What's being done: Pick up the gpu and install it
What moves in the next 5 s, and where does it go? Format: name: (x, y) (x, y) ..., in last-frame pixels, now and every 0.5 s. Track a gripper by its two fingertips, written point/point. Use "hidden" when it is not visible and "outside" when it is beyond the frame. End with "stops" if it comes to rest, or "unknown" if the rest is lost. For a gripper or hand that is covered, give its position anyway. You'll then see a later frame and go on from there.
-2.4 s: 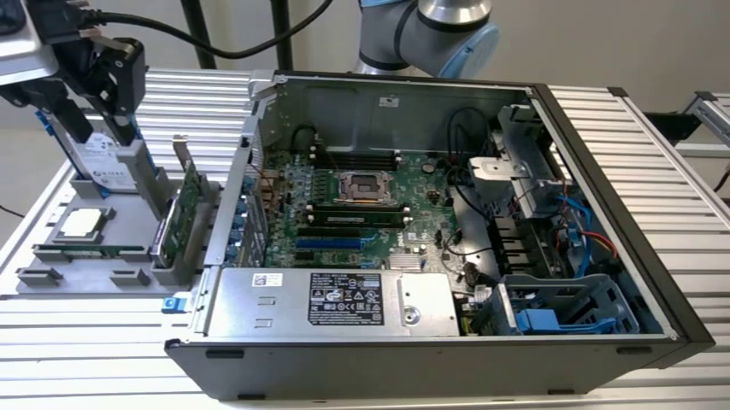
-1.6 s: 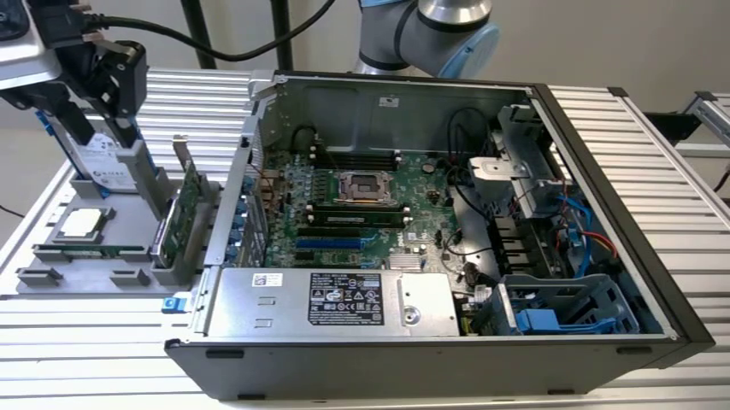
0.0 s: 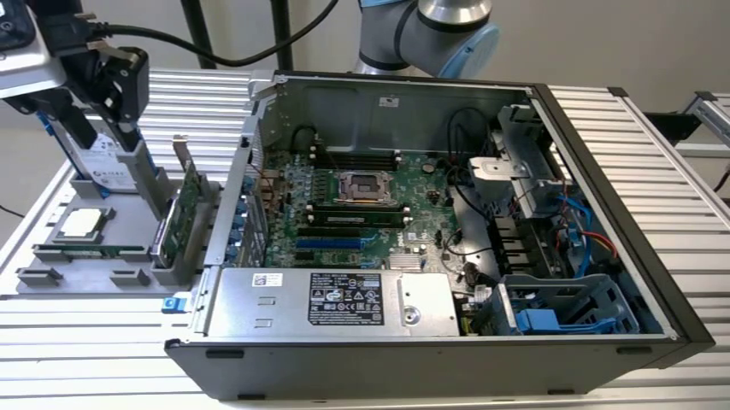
gripper: (150, 139)/(58, 134) (150, 141)/(58, 135) (151, 142)/(59, 137) (152, 143)/(60, 138) (152, 145)/(62, 140) (154, 147)/(63, 142) (155, 149)/(65, 144) (156, 150)/(66, 145) stops

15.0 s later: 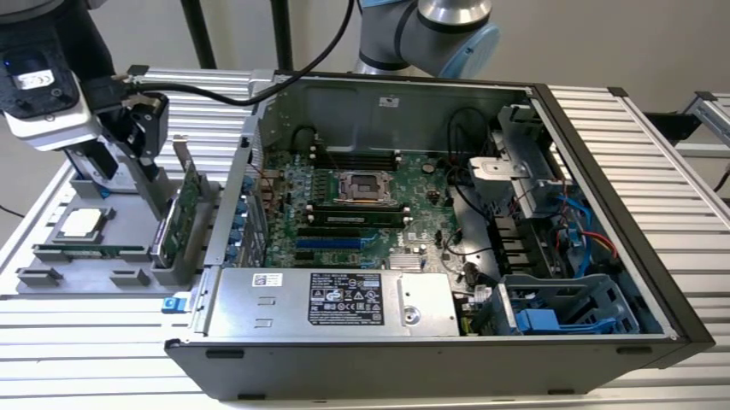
gripper: (166, 171)/(82, 167) (167, 172)/(82, 168) (167, 173)/(83, 168) (168, 174)/(83, 169) (168, 175)/(84, 170) (168, 176)/(85, 172) (169, 178)/(86, 173) (170, 180)/(87, 176) stops

